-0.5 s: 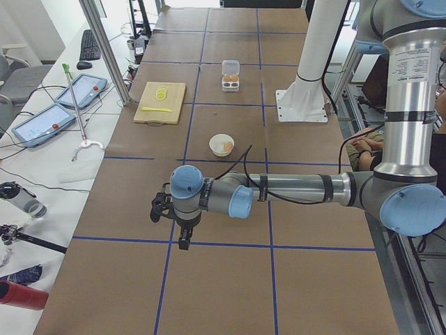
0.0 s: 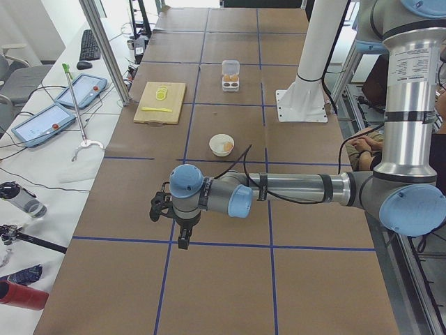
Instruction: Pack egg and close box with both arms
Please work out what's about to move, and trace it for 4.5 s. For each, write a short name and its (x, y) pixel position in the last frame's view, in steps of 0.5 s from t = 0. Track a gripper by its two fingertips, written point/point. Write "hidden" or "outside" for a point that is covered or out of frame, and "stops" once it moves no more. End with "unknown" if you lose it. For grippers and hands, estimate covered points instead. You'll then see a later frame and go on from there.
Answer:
black two-finger gripper: (183, 249)/(184, 245) (176, 213)/(178, 210) (170, 178)/(172, 175) (191, 150)/(193, 147) (214, 141)/(215, 138) (219, 145)/(220, 141) (224, 148)/(224, 143) (226, 149)/(226, 145) (226, 150)/(227, 146) (229, 151)/(230, 147)

